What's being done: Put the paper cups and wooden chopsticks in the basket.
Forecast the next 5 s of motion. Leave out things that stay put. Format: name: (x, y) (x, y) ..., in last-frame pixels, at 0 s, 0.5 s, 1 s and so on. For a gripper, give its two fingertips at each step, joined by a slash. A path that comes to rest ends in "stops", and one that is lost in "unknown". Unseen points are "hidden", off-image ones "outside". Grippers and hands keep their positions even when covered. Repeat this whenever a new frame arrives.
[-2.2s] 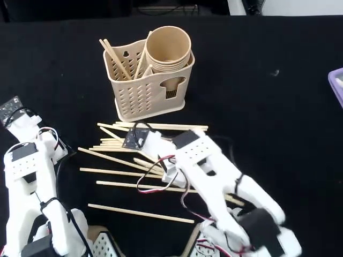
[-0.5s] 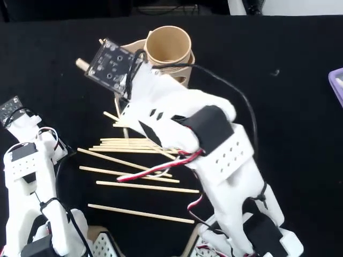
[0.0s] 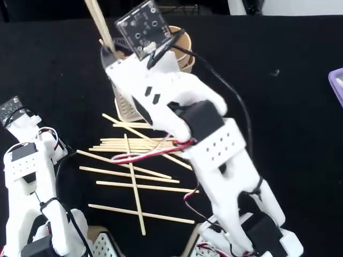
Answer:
wooden chopstick: (111, 43) (117, 41) (124, 58) (137, 80) (144, 86) stops
wooden chopstick: (109, 45) (115, 43) (128, 60) (135, 71) stops
wooden chopstick: (135, 184) (135, 184) (135, 184) (135, 184) (135, 184) (135, 184) (135, 184) (135, 187) (129, 198) (105, 209) (102, 209)
wooden chopstick: (129, 175) (129, 175) (129, 175) (129, 175) (129, 175) (129, 175) (129, 175) (130, 179) (121, 188) (111, 188) (109, 180)
wooden chopstick: (124, 164) (124, 164) (124, 164) (124, 164) (124, 165) (124, 165) (124, 165) (120, 158) (107, 158) (87, 154) (83, 148)
wooden chopstick: (147, 187) (147, 187) (147, 187) (147, 187) (147, 187) (147, 187) (147, 187) (147, 190) (141, 204) (134, 213) (134, 213)
wooden chopstick: (141, 214) (141, 214) (141, 214) (141, 214) (141, 214) (141, 214) (141, 214) (141, 214) (140, 217) (140, 221) (140, 221)
left gripper: (71, 152)/(75, 153) (71, 152)/(75, 153) (70, 153)/(77, 153) (79, 157)/(98, 158) (93, 158)/(118, 163) (106, 156)/(128, 164) (118, 154)/(138, 166) (119, 156)/(126, 160) (106, 156)/(113, 158) (86, 151)/(93, 150) (81, 151)/(90, 153)
right gripper: (106, 45)/(114, 40) (109, 34)/(119, 30) (138, 35)/(156, 30) (217, 91)/(236, 88) (254, 132)/(269, 132) (249, 142)/(262, 142) (244, 153)/(255, 153) stops

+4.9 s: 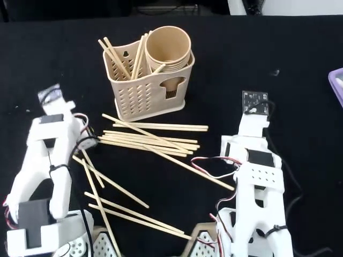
wooden chopstick: (102, 209) (102, 209) (106, 210) (110, 208) (112, 203) (113, 199) (114, 198) (103, 187) (91, 177) (73, 139) (56, 76)
wooden chopstick: (109, 180) (109, 180) (110, 180) (111, 178) (112, 175) (113, 172) (113, 170) (104, 172) (89, 164) (68, 130) (46, 65)
wooden chopstick: (134, 213) (134, 213) (135, 212) (137, 211) (137, 210) (138, 210) (138, 209) (133, 221) (131, 220) stops
wooden chopstick: (140, 221) (140, 221) (141, 220) (141, 220) (141, 220) (141, 220) (141, 220) (136, 230) stops
left gripper: (80, 146)/(90, 143) (83, 174)/(92, 192) (95, 182)/(102, 208) (101, 178)/(114, 200) (99, 174)/(121, 188) (97, 170)/(128, 176) (95, 164)/(122, 165) (97, 162)/(107, 162) (85, 158)/(90, 157) (63, 128)/(68, 126) (36, 58)/(42, 54)

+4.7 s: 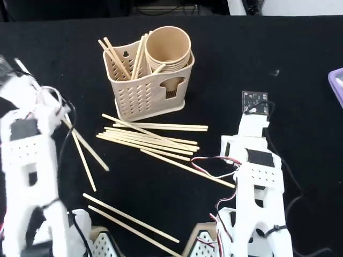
wooden chopstick: (63, 116) (51, 49) (84, 43) (111, 42) (114, 63) (117, 77) stops
wooden chopstick: (58, 109) (39, 35) (78, 32) (111, 34) (119, 54) (125, 68) stops
wooden chopstick: (79, 149) (79, 149) (79, 149) (79, 149) (79, 149) (79, 149) (79, 149) (79, 149) (74, 149) (67, 152) (75, 165)
left gripper: (54, 109)/(58, 106) (25, 24)/(32, 19) (65, 11)/(73, 9) (99, 1)/(108, 1) (105, 8)/(118, 8) (91, 10)/(107, 8) (79, 87)/(103, 86) (69, 148)/(97, 147) (68, 145)/(82, 143) (64, 148)/(69, 149) (65, 167)/(69, 172)

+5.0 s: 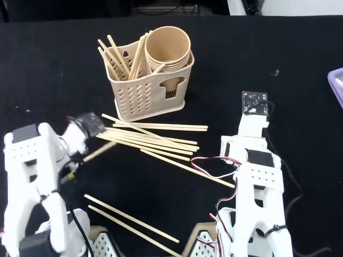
wooden chopstick: (75, 165) (100, 172) (126, 179) stops
left gripper: (65, 167)/(69, 172) (92, 172)/(95, 186) (119, 178)/(121, 199) (134, 198)/(136, 224) (133, 212)/(133, 237) (129, 213)/(130, 236) (126, 211)/(128, 234) (121, 209)/(124, 231) (116, 207)/(119, 228) stops

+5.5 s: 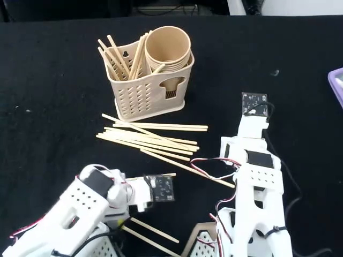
wooden chopstick: (126, 179) (126, 179) (126, 177) (125, 165) (124, 161) stops
wooden chopstick: (132, 218) (132, 218) (132, 217) (134, 210) (138, 196) (143, 179) (141, 172) (137, 170) (133, 167) (133, 172) (135, 178)
wooden chopstick: (134, 233) (134, 233) (135, 230) (141, 214) (138, 201) (138, 186) (138, 179) (138, 175) (138, 171) (139, 176) (140, 182)
left gripper: (116, 207)/(118, 228) (118, 209)/(120, 229) (120, 208)/(123, 227) (123, 202)/(130, 215) (121, 194)/(125, 205) (122, 183)/(126, 192) (123, 176)/(127, 186) (122, 174)/(126, 183) (121, 172)/(125, 180) (121, 176)/(125, 184) (121, 182)/(125, 189)

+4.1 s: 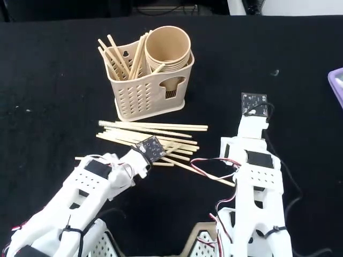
wooden chopstick: (132, 167) (134, 173) (135, 179) (135, 182) (135, 178) (133, 173) (131, 170) (131, 169) (132, 170) (134, 172) (134, 168)
wooden chopstick: (138, 170) (139, 177) (140, 183) (141, 186) (141, 184) (141, 180) (140, 176) (138, 172) (138, 171) (138, 173) (136, 170)
left gripper: (121, 172)/(125, 179) (121, 177)/(125, 185) (121, 183)/(124, 190) (122, 185)/(126, 193) (124, 181)/(128, 191) (126, 175)/(132, 188) (128, 170)/(135, 185) (122, 168)/(129, 182) (122, 169)/(129, 182) (126, 172)/(133, 182) (123, 172)/(127, 178)

